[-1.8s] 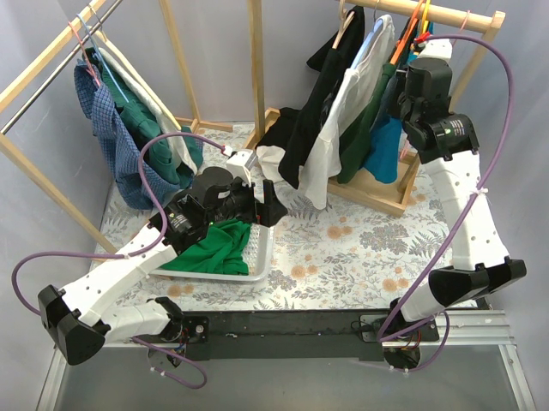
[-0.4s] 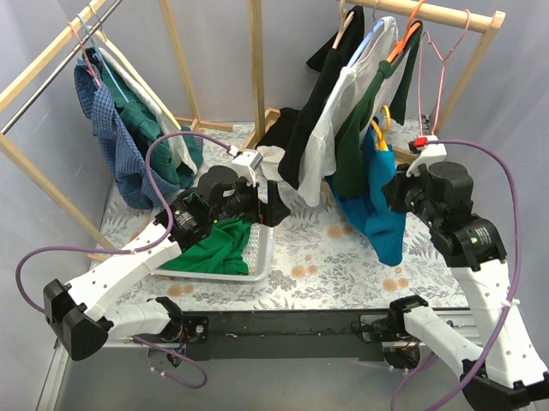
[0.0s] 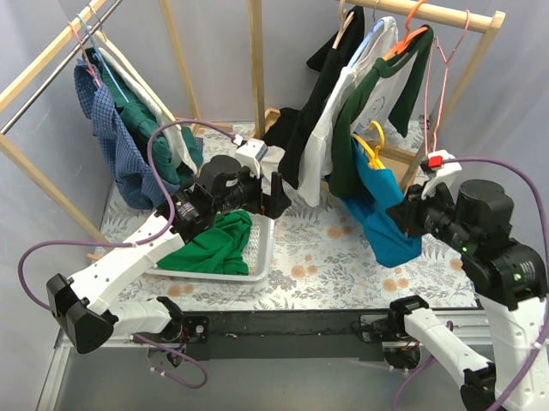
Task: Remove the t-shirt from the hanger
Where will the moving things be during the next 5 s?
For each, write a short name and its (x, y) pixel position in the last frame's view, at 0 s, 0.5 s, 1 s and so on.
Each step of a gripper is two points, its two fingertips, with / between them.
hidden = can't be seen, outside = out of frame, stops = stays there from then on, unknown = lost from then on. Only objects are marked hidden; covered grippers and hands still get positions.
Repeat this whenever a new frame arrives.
blue t-shirt: (381, 210) (360, 218) (340, 221) (334, 226) (329, 231) (323, 235) (315, 241) (306, 247) (302, 247) (283, 243) (279, 241)
yellow plastic hanger: (375, 168) (350, 178) (315, 187) (306, 194) (297, 201) (290, 207) (288, 213) (285, 218) (284, 219) (265, 220) (254, 222)
robot's left gripper: (262, 191)/(291, 201) (239, 159)/(273, 171) (233, 157)/(265, 178) (257, 180)/(279, 209) (264, 174)/(284, 207) (287, 178)/(299, 210) (298, 191)/(304, 215) (305, 209)/(305, 212) (302, 208)/(302, 211) (279, 205)/(280, 209) (265, 208)/(266, 212)
robot's right gripper: (387, 209)/(390, 208) (383, 226)/(385, 224) (357, 226)/(358, 223) (342, 223)/(343, 221) (339, 231)/(339, 229) (338, 238)/(338, 236) (337, 239)/(337, 237) (336, 239)/(336, 237) (335, 241)/(337, 224) (340, 224)/(354, 202) (346, 213)/(346, 213)

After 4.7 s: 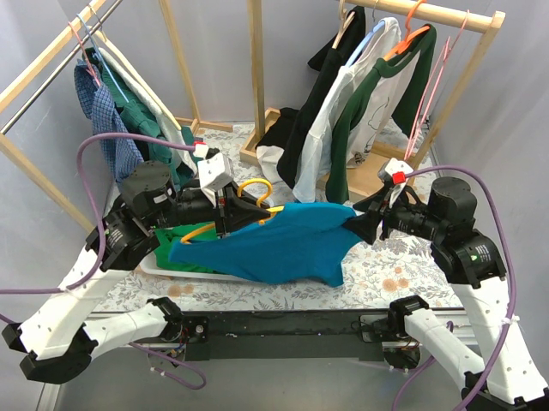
blue t-shirt: (276, 244) (281, 240) (287, 235) (281, 242) (284, 247) (290, 251) (295, 254) stops
yellow plastic hanger: (256, 223) (253, 221) (251, 219) (248, 203) (268, 197) (298, 193) (309, 203) (293, 227) (283, 238) stops
robot's left gripper: (270, 208)/(271, 212) (262, 211)/(263, 215) (252, 215)/(253, 218) (228, 206)/(230, 210) (242, 201)/(244, 205) (295, 183)/(297, 187) (309, 190)/(310, 194) (300, 214)/(301, 217) (289, 228)/(289, 232) stops
robot's right gripper: (341, 221)/(352, 205) (352, 207)/(352, 207) (374, 193)/(374, 193) (382, 201)/(382, 201) (375, 207)/(375, 207) (385, 204)/(385, 204) (364, 208)/(382, 187) (348, 218)/(358, 193) (341, 234)/(346, 210) (338, 232)/(338, 229) (337, 233)/(337, 230)

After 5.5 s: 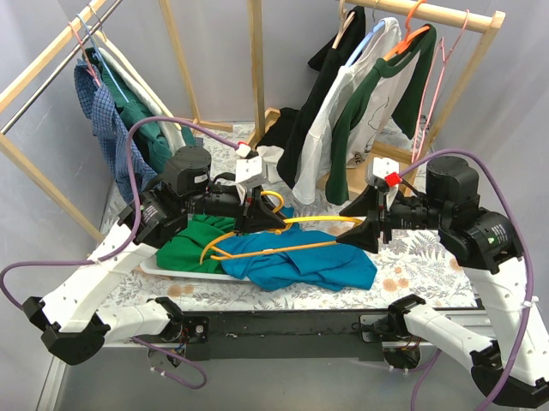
yellow plastic hanger: (279, 233) (278, 236) (287, 225) (340, 156) (437, 124) (462, 108) (458, 89) (455, 67) (448, 59) (438, 58) (434, 60)
robot's left gripper: (286, 221)/(287, 225) (285, 222)/(285, 226) (269, 188)/(283, 223) (246, 173)/(271, 203) (247, 175)/(272, 204) (249, 175)/(274, 204) (249, 175)/(274, 204) (250, 176)/(274, 204) (251, 178)/(276, 206) (257, 186)/(279, 214) (271, 208)/(290, 230)
robot's right gripper: (335, 238)/(339, 214) (335, 227)/(335, 227) (343, 225)/(343, 224) (396, 184)/(397, 182) (469, 167)/(471, 166) (477, 161)/(479, 162) (456, 134)/(458, 134) (449, 116)/(451, 116) (440, 105)/(442, 106) (430, 98)/(431, 98) (415, 104)/(441, 107)

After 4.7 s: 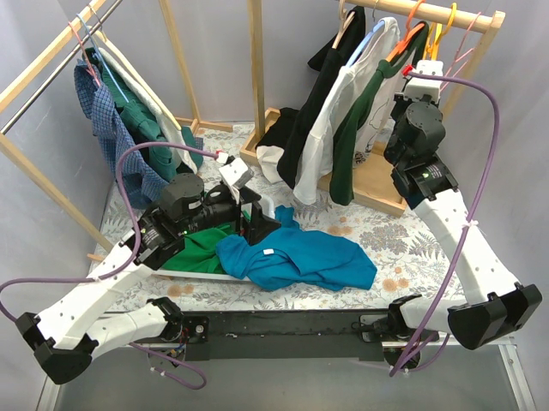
blue t-shirt: (295, 256) (295, 256) (298, 257) (301, 255) (303, 253) (283, 226) (249, 201) (220, 229) (223, 238) (226, 244) (225, 249)
yellow plastic hanger: (433, 58) (434, 62) (421, 75) (421, 76) (424, 77) (426, 77) (426, 77) (422, 76) (419, 74) stops
robot's left gripper: (261, 198)/(282, 224) (279, 215)/(300, 233) (290, 242)/(314, 260) (289, 249)/(314, 266) (302, 259)/(305, 261) (315, 199)/(319, 201) (240, 169)/(245, 170) (225, 212)/(229, 213) (233, 208)/(237, 208) (237, 234)/(241, 235) (234, 236)/(256, 237)
robot's right gripper: (427, 98)/(429, 98) (404, 111)/(446, 115) (389, 146)/(429, 143) (375, 179)/(411, 171) (375, 188)/(410, 179) (372, 199)/(405, 188) (368, 202)/(399, 184) (365, 201)/(395, 182) (366, 199)/(396, 180) (369, 197)/(400, 178) (374, 161)/(410, 145)

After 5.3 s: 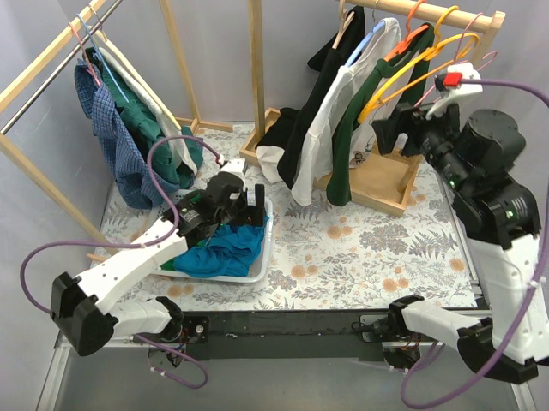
yellow plastic hanger: (418, 69) (420, 69) (419, 69) (422, 70) (429, 73) (431, 75) (429, 73) (432, 75) stops
green and white t-shirt: (376, 108) (376, 108) (376, 108) (375, 115) (381, 124) (388, 132) (383, 155) (365, 182) (347, 206) (323, 213) (311, 215)
orange plastic hanger: (401, 46) (401, 46) (401, 46) (401, 46) (395, 46) (411, 50) (386, 82) (345, 144) (306, 199) (286, 215) (277, 221)
robot's left gripper: (232, 210)/(264, 213) (229, 192)/(262, 196) (228, 194)/(261, 199) (226, 197)/(259, 203) (225, 197)/(258, 202) (225, 197)/(258, 203) (228, 196)/(261, 203) (248, 195)/(274, 215) (245, 193)/(262, 228) (239, 195)/(255, 233) (255, 201)/(263, 241)
robot's right gripper: (375, 120)/(410, 113) (362, 87)/(389, 85) (358, 81)/(386, 82) (373, 83)/(381, 83) (381, 83)/(381, 83) (404, 74)/(404, 74) (388, 122)/(388, 122) (379, 200)/(379, 200) (342, 237)/(342, 237) (337, 250)/(337, 250) (335, 251)/(335, 251)

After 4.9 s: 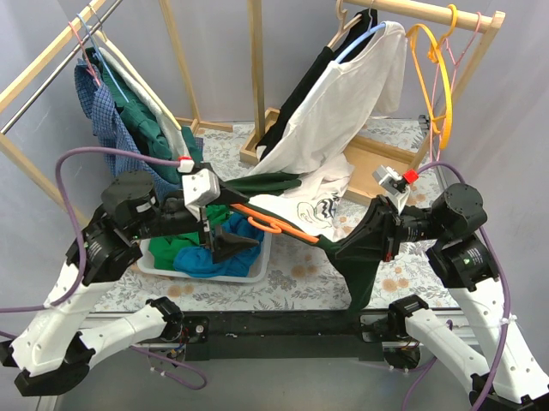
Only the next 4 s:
yellow plastic hanger: (434, 77) (430, 77) (425, 76) (423, 74) (421, 72) (419, 69) stops
green and white t-shirt: (311, 215) (311, 217) (311, 219) (306, 216) (303, 213) (303, 212) (303, 211) (303, 218) (303, 225)
orange plastic hanger: (277, 221) (278, 226) (278, 230) (279, 225) (280, 220) (279, 216) (277, 215) (295, 238) (314, 261)
robot's left gripper: (250, 200)/(260, 241) (274, 207)/(277, 233) (277, 221)/(277, 235) (276, 218)/(278, 231) (271, 208)/(275, 220) (268, 202)/(273, 214) (263, 206)/(268, 218) (253, 212)/(258, 223) (244, 220)/(245, 224)
robot's right gripper: (334, 251)/(334, 251) (335, 254)/(335, 254) (335, 253)/(335, 253) (337, 249)/(334, 229) (345, 230)/(363, 204) (345, 232)/(363, 211) (360, 211)/(360, 211) (383, 204)/(383, 204) (389, 207)/(389, 207)

